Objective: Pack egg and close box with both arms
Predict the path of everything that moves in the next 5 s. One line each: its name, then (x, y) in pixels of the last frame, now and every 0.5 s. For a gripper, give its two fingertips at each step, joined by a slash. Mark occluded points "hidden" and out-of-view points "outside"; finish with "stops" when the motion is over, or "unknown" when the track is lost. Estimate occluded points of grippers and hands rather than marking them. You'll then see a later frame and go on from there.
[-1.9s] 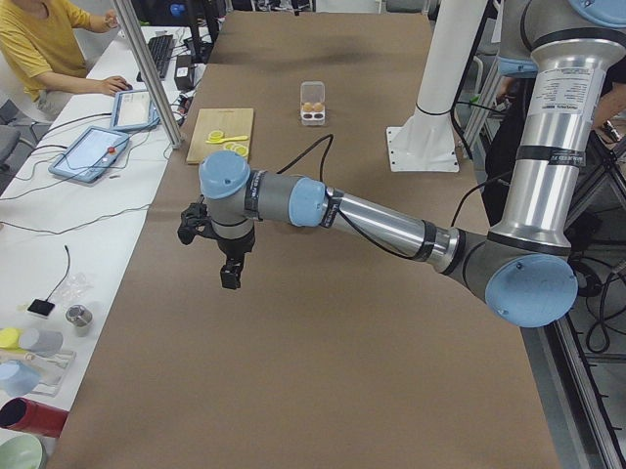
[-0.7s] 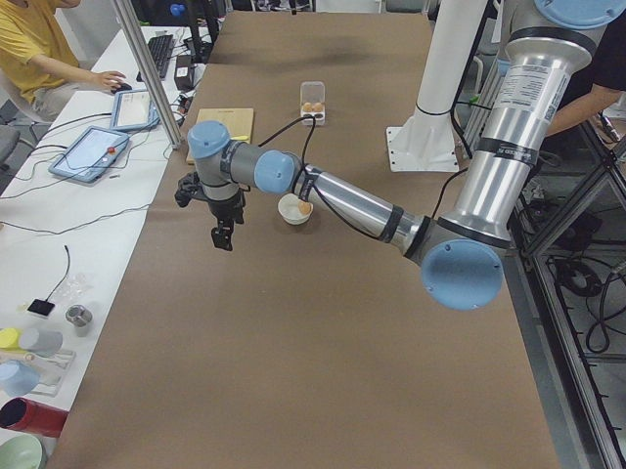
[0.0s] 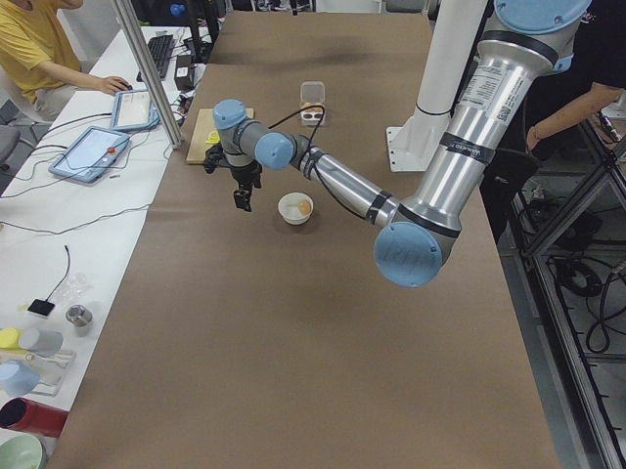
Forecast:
robot's left gripper: (248, 211)/(257, 189) (271, 209)/(281, 189) (282, 210)/(293, 193) (290, 208)/(300, 192) (293, 210)/(304, 196) (297, 216)/(306, 202) (301, 214)/(310, 201) (302, 215)/(311, 203) (304, 214)/(310, 205) (304, 216)/(311, 207) (303, 209)/(309, 199)

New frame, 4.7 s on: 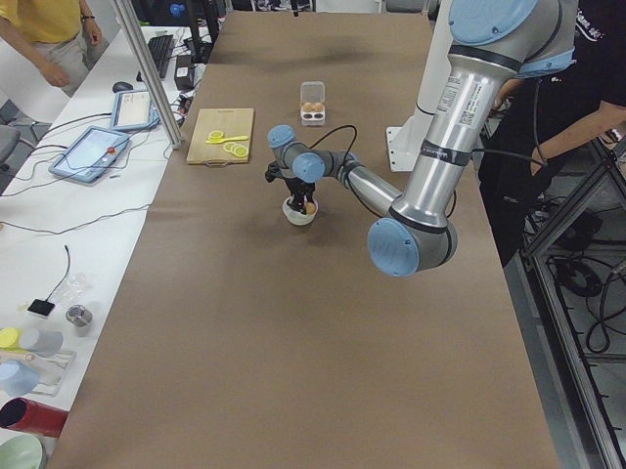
brown egg: (309, 208) (301, 188) (294, 169) hidden hidden hidden hidden (298, 99) (301, 101) (304, 104) (308, 107)
robot's left gripper: (304, 214)/(311, 205) (300, 204)/(306, 195) (289, 175)/(295, 166) (291, 146)/(296, 136) (297, 125)/(300, 114) (302, 111)/(304, 100) (300, 105)/(302, 94) (298, 105)/(300, 95) (303, 110)/(305, 100) (309, 112)/(311, 102) (312, 112)/(314, 102)

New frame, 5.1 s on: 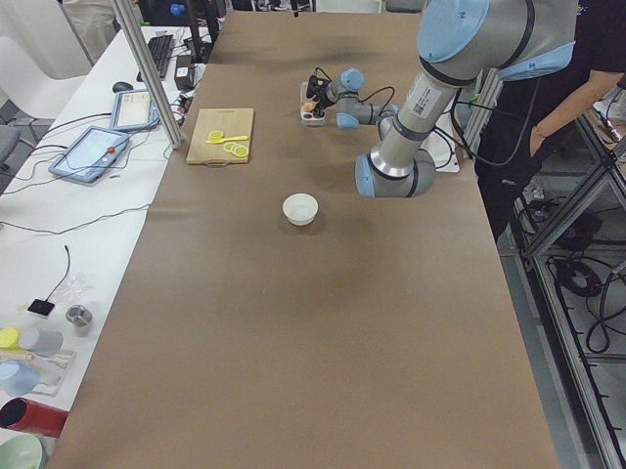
brown egg: (308, 107) (312, 109) (315, 111) (317, 112) stops
robot's left gripper: (312, 112)/(314, 102) (312, 115)/(316, 97) (305, 114)/(310, 96) (282, 118)/(288, 99) (252, 141)/(259, 120) (225, 190)/(236, 167) (224, 238)/(235, 214) (220, 248)/(231, 225) stops
robot's right gripper: (297, 16)/(296, 7) (296, 16)/(296, 7) (296, 16)/(296, 7) (295, 16)/(294, 7) (292, 18)/(289, 9) (294, 25)/(289, 16) (303, 39)/(295, 32) (310, 59)/(303, 55) (310, 73)/(303, 71) (312, 80)/(305, 78) (313, 85)/(307, 83)

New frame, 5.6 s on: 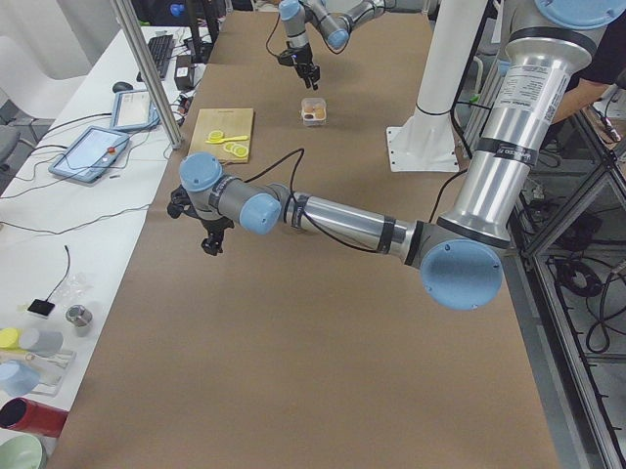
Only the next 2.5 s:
robot's left gripper: (219, 250)/(230, 228) (220, 251)/(231, 229) (220, 255)/(230, 232) (211, 281)/(223, 257) (202, 319)/(216, 293) (203, 330)/(217, 303)
robot's right gripper: (315, 90)/(309, 88) (313, 89)/(306, 86) (294, 56)/(286, 49) (283, 25)/(279, 15) (287, 13)/(286, 3) (289, 9)/outside

